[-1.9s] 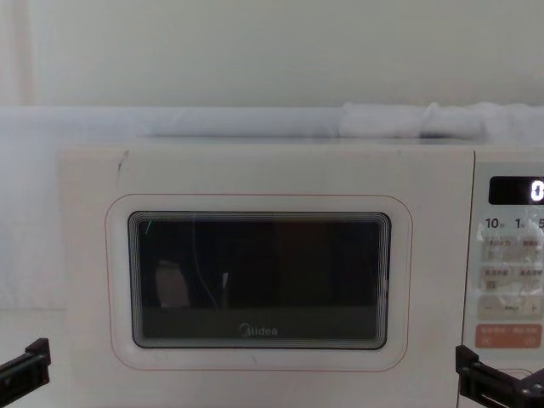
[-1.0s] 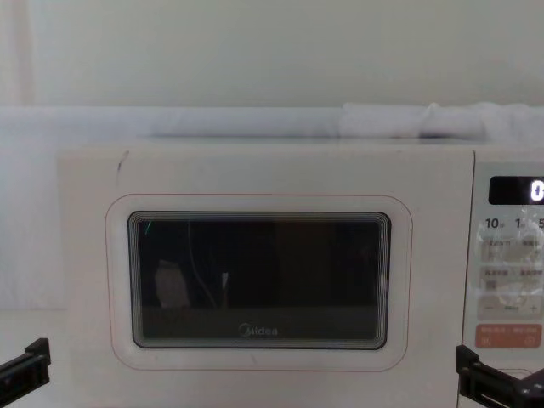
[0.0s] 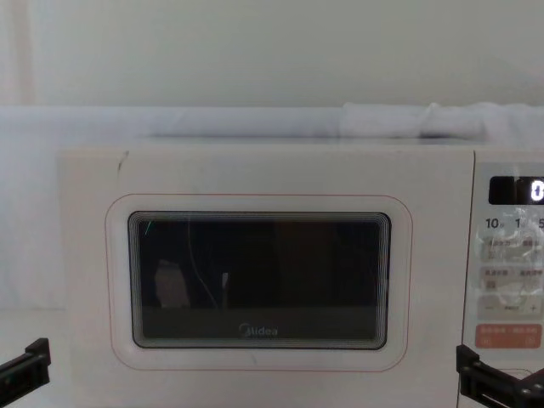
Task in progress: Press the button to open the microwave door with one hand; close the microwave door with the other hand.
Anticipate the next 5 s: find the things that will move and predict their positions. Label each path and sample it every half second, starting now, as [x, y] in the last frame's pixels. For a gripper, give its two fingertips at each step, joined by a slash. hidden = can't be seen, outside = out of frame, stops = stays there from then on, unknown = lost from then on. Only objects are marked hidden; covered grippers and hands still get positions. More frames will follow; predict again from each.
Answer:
right gripper: [463, 357]/[542, 350] [482, 354]/[533, 350] [501, 351]/[523, 349] [508, 350]/[518, 349] [528, 334]/[534, 333] outside [524, 358]/[535, 357] [519, 372]/[529, 371] [519, 383]/[529, 383] [514, 384]/[524, 384] [504, 382]/[515, 382]

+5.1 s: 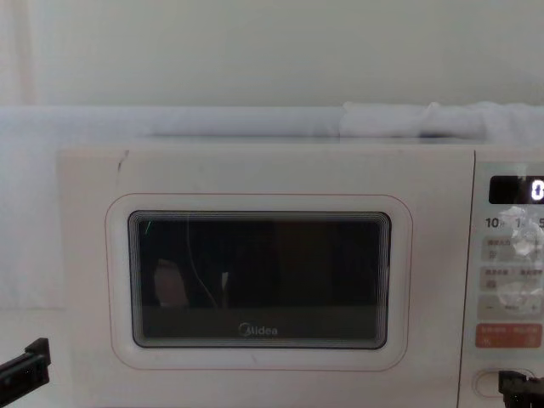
white microwave door: [265, 277] [265, 277] [265, 277] [265, 277] [268, 278] [258, 283] [162, 288] [48, 288] stops
right gripper: [502, 382]/[513, 382] [503, 383]/[513, 383] [504, 385]/[513, 385] [501, 384]/[510, 384] [495, 380]/[504, 380] [490, 378]/[500, 378] [501, 378]/[511, 378] [522, 370]/[532, 370] [532, 346]/[542, 346] outside outside

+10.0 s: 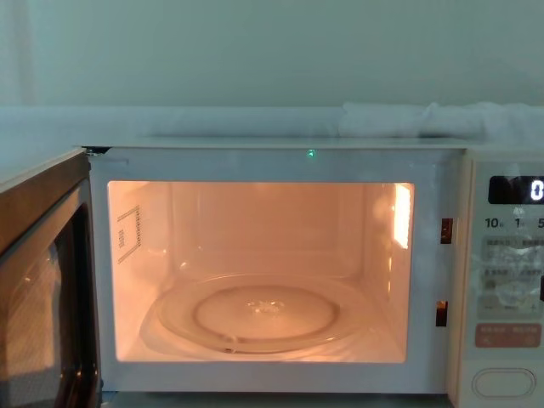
white microwave door: [48, 286] [48, 286] [66, 287] [112, 292] [205, 289] [259, 284] [266, 282] [272, 280] stops
left gripper: outside outside outside [66, 215]/[61, 212] [143, 218]/[137, 214] [231, 213]/[224, 210] [292, 202]/[285, 199] [353, 192]/[346, 189] [365, 189]/[359, 186] [364, 183]/[357, 181] [365, 183]/[358, 181]

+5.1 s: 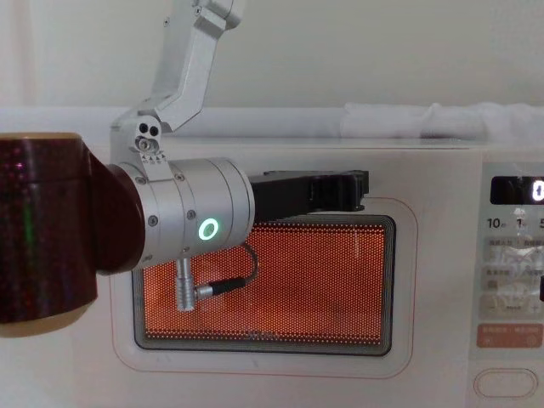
left gripper: [366, 183]/[358, 181] [370, 181]/[363, 180] [370, 180]/[363, 178] [338, 175]/[329, 174] [213, 179]/[205, 178] [76, 185]/[68, 183] outside outside outside outside [3, 344]/[0, 344]

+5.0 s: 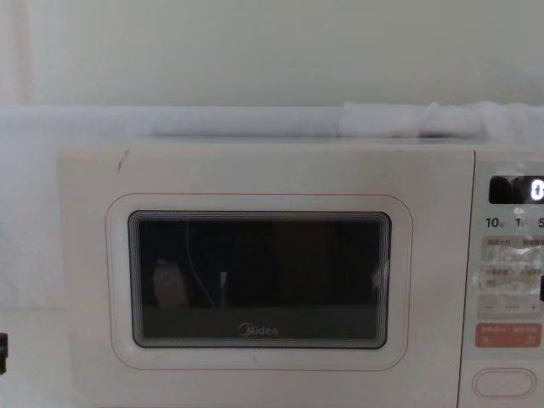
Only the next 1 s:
left gripper: [3, 344]/[0, 344] [22, 346]/[0, 346] [26, 347]/[0, 347]

